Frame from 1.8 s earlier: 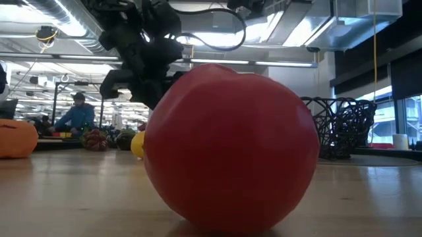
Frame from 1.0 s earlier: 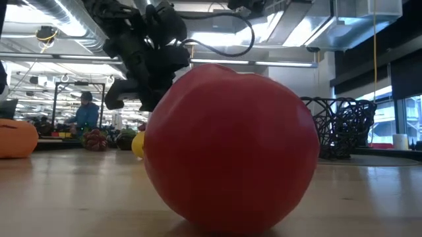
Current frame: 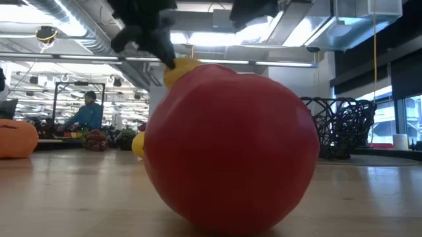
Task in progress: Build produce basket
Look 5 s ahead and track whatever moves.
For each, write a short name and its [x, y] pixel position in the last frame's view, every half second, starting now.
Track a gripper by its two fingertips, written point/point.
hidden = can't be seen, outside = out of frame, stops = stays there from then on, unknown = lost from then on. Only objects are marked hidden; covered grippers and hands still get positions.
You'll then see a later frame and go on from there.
yellow star fruit: [184, 74] [183, 58] [188, 49] [190, 48] [188, 51] [186, 52] [187, 53] [197, 58] [238, 60] [281, 80] hidden
robot's left gripper: [175, 64]/[175, 64] [173, 46]/[173, 46] [178, 38]/[178, 38] [179, 37]/[179, 37] [178, 38]/[178, 38] [179, 37]/[178, 38] [181, 34]/[177, 39] [172, 11]/[171, 15] [164, 5]/[164, 8] stops
robot's right gripper: [231, 20]/[234, 27] [207, 16]/[212, 24] [201, 23]/[206, 32] [201, 32]/[206, 40] [195, 38]/[201, 46] [196, 43]/[197, 44] [196, 44]/[197, 45] [204, 51]/[204, 51] [255, 45]/[255, 45] [283, 83]/[283, 83] [273, 115]/[273, 115]

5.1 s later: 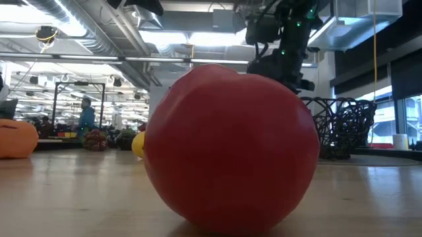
robot's left gripper: [164, 8]/[164, 11] [164, 9]/[164, 12] [164, 9]/[164, 12] [162, 13]/[163, 15] [138, 48]/[140, 48] [97, 65]/[98, 61] [103, 68]/[106, 65] [125, 81]/[129, 79] [126, 107]/[130, 106] [128, 122]/[133, 122] [127, 121]/[131, 122]
robot's right gripper: [275, 118]/[275, 118] [273, 122]/[277, 122] [270, 118]/[277, 120] [256, 93]/[264, 96] [229, 40]/[235, 47] outside/[214, 13] outside outside/[208, 5] outside/[208, 5] outside/[208, 5] outside/[208, 7]

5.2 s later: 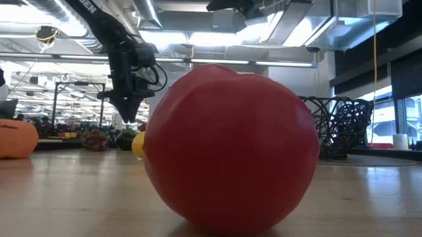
dark green artichoke: [127, 140] [127, 140] [127, 140] [135, 133] [152, 109] [188, 67] [233, 49] [267, 69] [281, 86] hidden hidden
robot's left gripper: [129, 121]/[133, 121] [129, 127]/[133, 127] [130, 127]/[131, 127] [134, 127]/[134, 127] [149, 100]/[149, 100] [187, 42]/[187, 42] [227, 36]/[227, 36] [261, 55]/[261, 55] [275, 87]/[275, 87] [274, 106]/[274, 106] [272, 112]/[272, 113]
robot's right gripper: outside/[208, 8] outside/[209, 12] outside/[209, 12] [206, 1]/[210, 12] [217, 11]/[221, 20] [252, 35]/[257, 39] [286, 20]/[293, 23] [291, 16]/[297, 20] stops

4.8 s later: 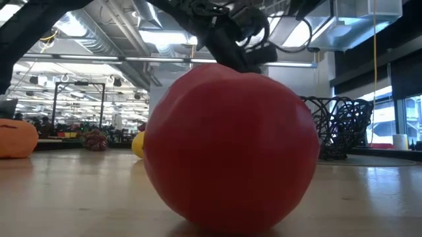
robot's left gripper: [271, 112]/[271, 112] [263, 106]/[263, 107] [215, 70]/[216, 69] [174, 36]/[175, 33] [143, 10]/[142, 7] [126, 4]/[125, 0] [114, 3]/outside outside outside outside outside
robot's right gripper: [290, 16]/[297, 20] [290, 16]/[296, 20] [291, 9]/[296, 16] outside/[268, 3] outside outside/[271, 3] outside/[273, 33] [264, 31]/[261, 57] outside outside outside

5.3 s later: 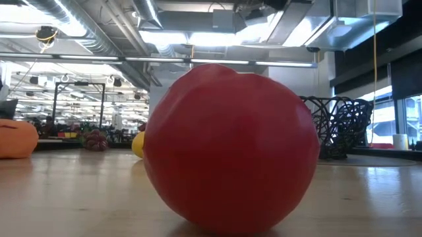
red tomato: [231, 149] [231, 149] [231, 149] [231, 149] [231, 149] [231, 149] [231, 149] [231, 149] [229, 148] [218, 141] [198, 123]
robot's right gripper: outside outside outside outside/[225, 3] outside/[238, 32] outside/[254, 26] outside/[255, 76] [298, 78]/[244, 120] [256, 111]/[216, 133] [224, 180]/[211, 166] [183, 136]/[203, 148]

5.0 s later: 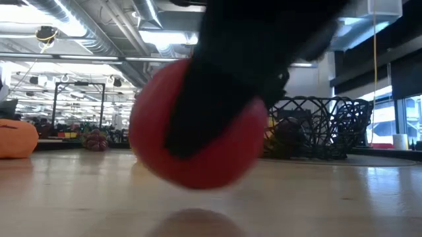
red tomato: [198, 123] [218, 67] [237, 11] [254, 38] [271, 64] [290, 92] [298, 118] [297, 129] [298, 134] stops
robot's left gripper: outside outside outside outside [146, 15]/[146, 13] [161, 30]/[160, 28] [164, 40]/[164, 39] [165, 40]/[165, 38] [165, 40]/[164, 39] [164, 41]/[163, 39] [130, 50]/[130, 48]
robot's right gripper: [183, 136]/[203, 148] [192, 20]/[218, 45] [223, 16]/[246, 26] [226, 36]/[242, 37] [256, 74]/[267, 70] [295, 101]/[309, 95] [286, 128]/[300, 126] [289, 143]/[304, 141] [283, 143]/[303, 141] [280, 128]/[300, 126] [266, 95]/[284, 93]

